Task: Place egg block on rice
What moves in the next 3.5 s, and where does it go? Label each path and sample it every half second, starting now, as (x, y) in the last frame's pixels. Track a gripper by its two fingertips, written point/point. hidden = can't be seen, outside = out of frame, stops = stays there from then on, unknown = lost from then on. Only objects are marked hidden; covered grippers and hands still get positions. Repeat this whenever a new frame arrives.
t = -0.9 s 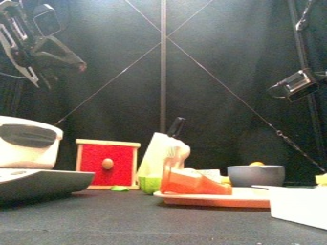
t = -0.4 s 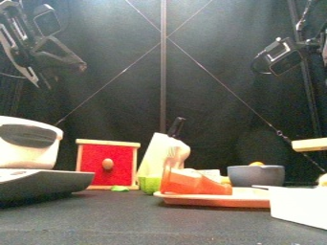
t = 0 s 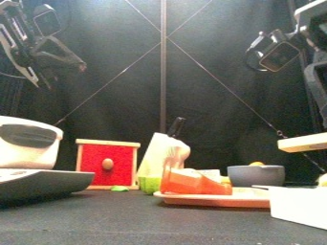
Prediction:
yellow egg block: (308, 143) (298, 136) (302, 156) (303, 166) (303, 173) (303, 178) stops
right gripper: (325, 139)/(325, 143) (325, 133)/(318, 140) (325, 156)/(325, 160) (325, 166)/(325, 168) (325, 171)/(325, 173) (325, 174)/(325, 175) (325, 173)/(325, 173) (321, 162)/(313, 163)

